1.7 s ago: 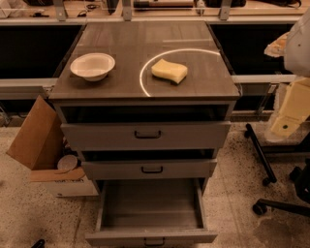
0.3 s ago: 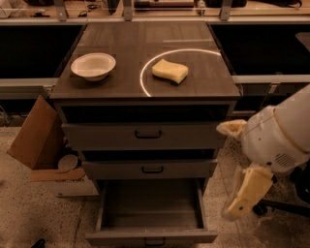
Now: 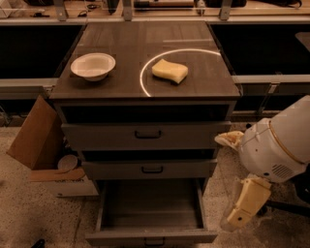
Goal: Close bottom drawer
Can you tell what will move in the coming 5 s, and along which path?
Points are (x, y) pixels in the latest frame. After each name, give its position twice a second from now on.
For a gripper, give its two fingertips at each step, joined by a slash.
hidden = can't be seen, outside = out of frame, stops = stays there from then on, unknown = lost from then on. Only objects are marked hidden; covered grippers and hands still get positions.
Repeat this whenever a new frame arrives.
robot gripper with yellow fingers: (216, 139)/(226, 228) (206, 146)/(216, 232) (186, 163)/(196, 241) (162, 183)/(174, 246) (154, 188)/(168, 246) (158, 193)/(172, 246) (163, 200)/(177, 246) (169, 209)/(182, 246) (170, 213)/(184, 246) (170, 216)/(185, 246) (173, 222)/(188, 246)

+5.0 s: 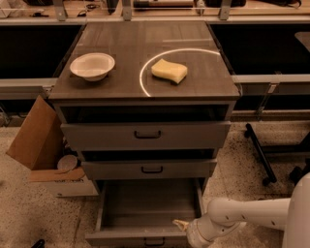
gray drawer with black handle: (152, 212) (152, 212) (152, 212) (152, 212) (152, 212) (152, 211) (152, 207) (152, 203) (152, 203) (151, 198) (151, 194)
robot gripper with yellow fingers: (173, 222)/(188, 246) (175, 229)/(187, 246) (178, 239)/(185, 246) (180, 246)/(183, 246) (181, 244)/(183, 246) (180, 240)/(183, 244) (177, 235)/(179, 239) (175, 231)/(177, 234) (175, 231)/(177, 234) (176, 228)/(178, 232) (177, 221)/(178, 225)

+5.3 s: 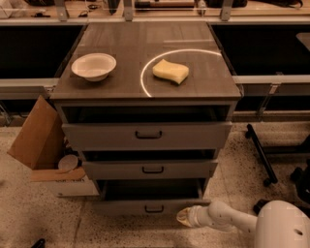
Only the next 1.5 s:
gray drawer with black handle: (152, 191) (151, 187) (151, 184) (151, 183)
robot gripper with yellow fingers: (177, 216)/(178, 219) (178, 208)/(179, 211) (178, 201)/(179, 205) (177, 198)/(179, 201)

